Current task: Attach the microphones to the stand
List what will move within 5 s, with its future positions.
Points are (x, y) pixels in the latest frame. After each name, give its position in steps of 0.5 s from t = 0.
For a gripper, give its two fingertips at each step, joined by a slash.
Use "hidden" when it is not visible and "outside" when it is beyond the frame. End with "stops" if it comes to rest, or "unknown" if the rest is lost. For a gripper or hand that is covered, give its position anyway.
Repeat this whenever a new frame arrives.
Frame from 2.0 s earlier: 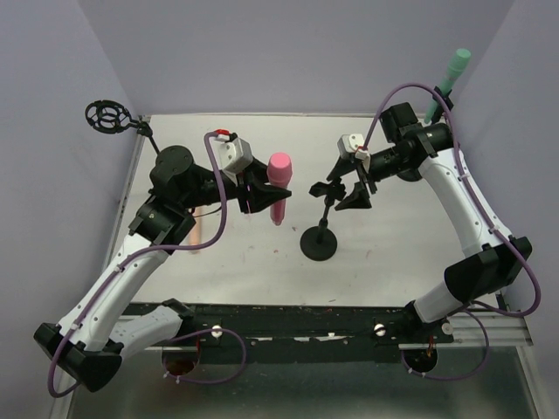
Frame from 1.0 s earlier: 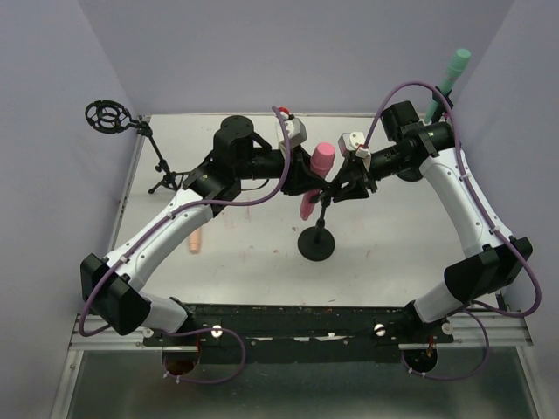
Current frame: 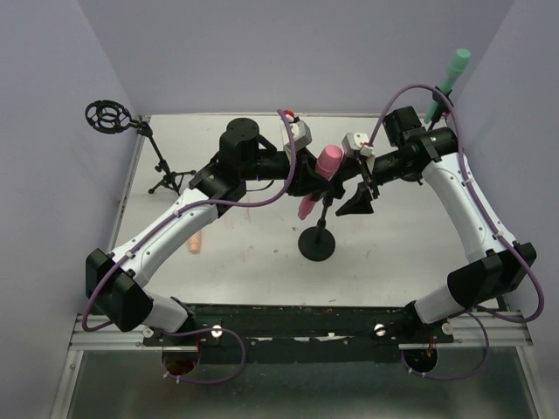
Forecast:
pink microphone: (321, 180) (322, 182) (320, 185) (320, 183) (318, 182) (318, 185) (318, 185) (318, 185) (318, 174) (380, 141) (438, 113)
black round-base microphone stand: (319, 227) (321, 227) (320, 229) (320, 230) (320, 230) (320, 230) (320, 230) (320, 230) (320, 226) (377, 204) (421, 181)
robot's left gripper: (330, 172)/(333, 183) (332, 172)/(334, 184) (328, 175)/(331, 187) (329, 172)/(333, 183) (327, 170)/(332, 181) (316, 164)/(326, 184) (263, 178)/(285, 205) (223, 209)/(250, 229) (217, 210)/(245, 229) (209, 213)/(237, 232) (205, 215)/(234, 235)
robot's right gripper: (336, 213)/(328, 185) (337, 206)/(332, 187) (335, 202)/(332, 192) (334, 201)/(332, 191) (340, 212)/(335, 184) (345, 226)/(344, 198) (337, 226)/(336, 198) (324, 224)/(322, 202) (320, 212)/(320, 209) (377, 188)/(378, 185) (426, 163)/(429, 162)

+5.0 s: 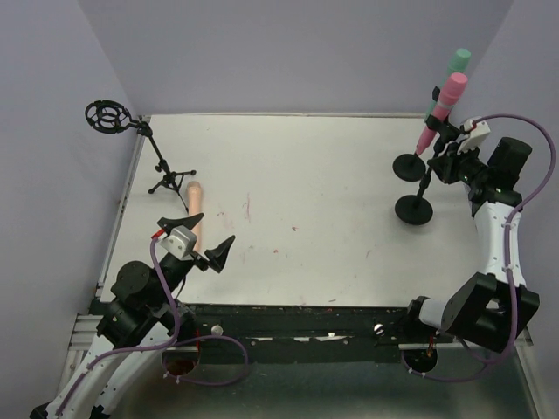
pink microphone: (442, 111) (444, 107) (447, 112) (451, 119) stops
robot's left gripper: (205, 215)/(234, 235) (204, 214)/(233, 234) (205, 214)/(234, 234) (206, 214)/(234, 235) (205, 215)/(234, 237) (219, 222)/(244, 241) (208, 218)/(236, 226) (156, 173)/(187, 166) (152, 167)/(179, 157) (147, 157)/(171, 154) (157, 143)/(160, 142)
robot's right gripper: (429, 160)/(432, 159) (433, 152)/(436, 151) (433, 157)/(437, 153) (428, 167)/(447, 154) (456, 182)/(481, 172) (426, 229)/(446, 212) (354, 239)/(361, 217) (346, 237)/(353, 218) stops

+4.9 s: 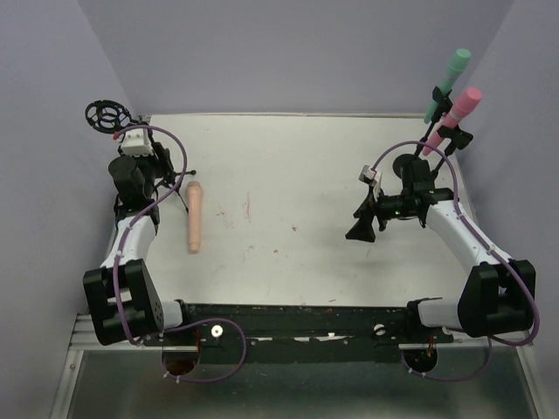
black tripod stand with ring mount: (141, 145) (152, 139) (203, 128) (266, 144) (292, 159) stops
robot's left gripper: (149, 150)/(167, 148) (159, 138)/(159, 138) (164, 112)/(164, 112) (283, 152)/(283, 152) (310, 172)/(310, 172) (291, 164)/(307, 179) (216, 164)/(245, 173) (187, 190)/(212, 185) (187, 199)/(207, 195) (190, 211)/(208, 208) (190, 210)/(206, 207)

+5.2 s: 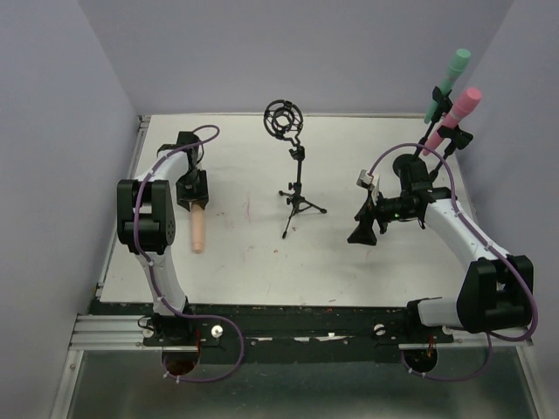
peach microphone: (197, 216) (197, 219) (211, 212) (251, 202) (324, 176) (347, 171) (348, 170) (348, 172) (333, 160) (280, 96) (305, 81)
robot's left gripper: (191, 209)/(203, 208) (197, 209)/(202, 208) (210, 196)/(218, 195) (251, 195)/(257, 203) (336, 164)/(344, 172) (347, 157)/(356, 164) (343, 160)/(360, 177) (359, 160)/(369, 169) (339, 157)/(347, 166) (274, 89)/(287, 101) (306, 72)/(319, 82)
robot's right gripper: (348, 239)/(355, 219) (349, 241)/(355, 218) (356, 242)/(357, 216) (337, 231)/(332, 203) (339, 226)/(327, 199) (335, 219)/(330, 209) (339, 221)/(333, 212) (340, 224)/(334, 214) (343, 235)/(332, 207) (346, 250)/(348, 225) (347, 252)/(352, 227)

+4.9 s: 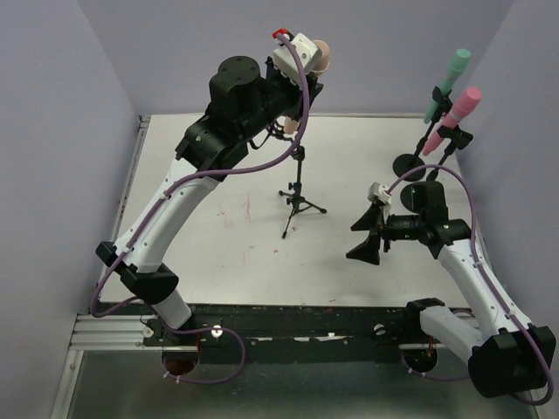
peach microphone: (307, 84) (295, 69) (296, 83) (289, 103) (285, 120) (285, 120) (287, 121) (285, 121) (201, 94) (157, 100) (155, 97)
black tripod stand with ring mount: (293, 160) (293, 160) (293, 160) (293, 160) (293, 160) (293, 160) (294, 160) (291, 160) (213, 135) (174, 142) (172, 137)
robot's left gripper: (307, 73)/(320, 83) (294, 52)/(307, 61) (300, 78)/(311, 87) (291, 90)/(305, 100) (266, 79)/(297, 98) (261, 181)/(283, 196) (291, 171)/(314, 189) (308, 167)/(308, 167) (233, 142)/(233, 142) (189, 141)/(189, 141) (186, 136)/(186, 136)
robot's right gripper: (346, 253)/(351, 228) (348, 251)/(353, 225) (348, 249)/(354, 224) (349, 249)/(355, 223) (350, 248)/(356, 222) (350, 250)/(356, 225) (351, 246)/(359, 223) stops

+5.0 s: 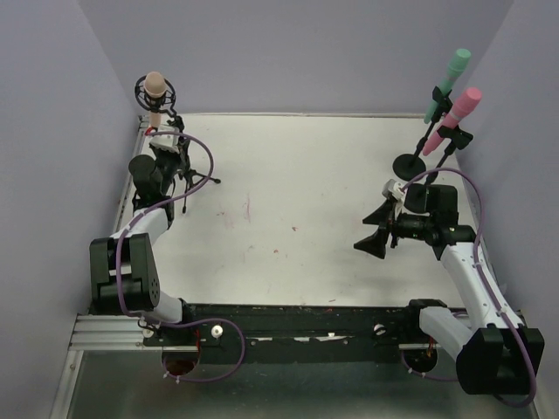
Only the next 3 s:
peach microphone: (155, 97) (142, 112) stops
robot's left gripper: (186, 136)/(186, 136) (178, 134)/(188, 137) (162, 155)/(191, 157) (175, 184)/(203, 186) (204, 207)/(228, 217) (207, 211)/(229, 219) unknown
robot's right gripper: (354, 244)/(363, 221) (355, 245)/(363, 222) (355, 246)/(363, 222) (363, 226)/(376, 201) (386, 192)/(408, 175) (386, 184)/(408, 175) unknown

